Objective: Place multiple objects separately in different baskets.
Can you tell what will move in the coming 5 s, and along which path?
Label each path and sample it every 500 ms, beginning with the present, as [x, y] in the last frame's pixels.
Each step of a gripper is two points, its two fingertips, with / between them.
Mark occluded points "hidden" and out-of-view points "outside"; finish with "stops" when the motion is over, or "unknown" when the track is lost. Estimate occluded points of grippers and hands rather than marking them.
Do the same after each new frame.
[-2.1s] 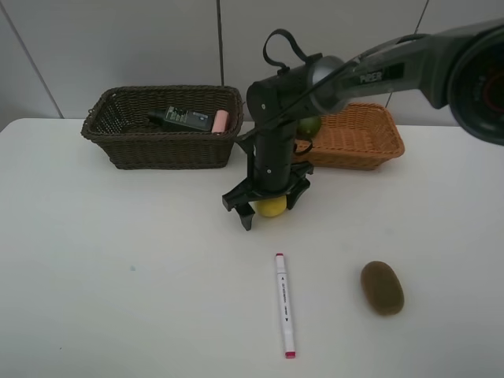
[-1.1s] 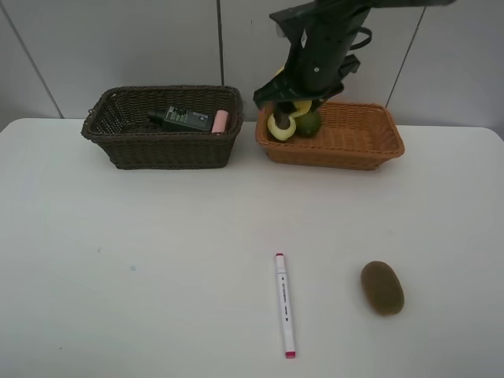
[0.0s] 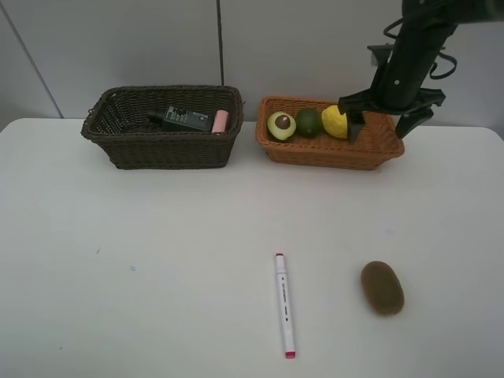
brown kiwi: [382, 287] [382, 287] [382, 287] [382, 287] [382, 287] [385, 246] [391, 178] [381, 128] [374, 133] [373, 138] [373, 138]
black robot gripper: [352, 142]/[400, 137] [370, 208]/[427, 209] [388, 273]/[454, 280] [363, 288]/[424, 284] [362, 302]/[417, 295] [364, 262]/[412, 255] [369, 190]/[412, 182] [363, 136]/[397, 133] [357, 137]/[395, 135] [341, 155]/[390, 154] [289, 215]/[348, 210]

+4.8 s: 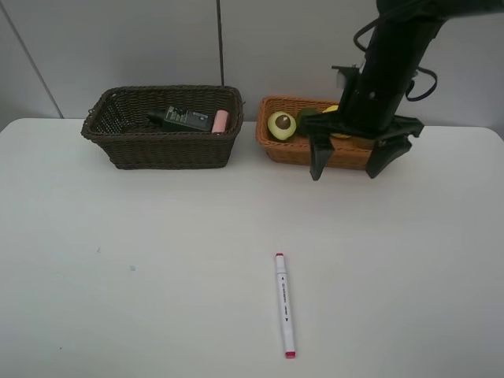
white marker with pink ends: [285, 306] [285, 306] [285, 306] [285, 306] [287, 306] [267, 201] [193, 67] [189, 67] [197, 86] [206, 107] [212, 120]
black robot gripper: [316, 180]/[372, 177] [250, 268]/[313, 258] [247, 295]/[310, 285] [264, 299]/[297, 293] [277, 302]/[292, 298] [254, 192]/[269, 188] [187, 67]/[197, 62] [183, 73]/[194, 68] [233, 61]/[245, 57] [286, 48]/[298, 45] [372, 42]/[388, 38]

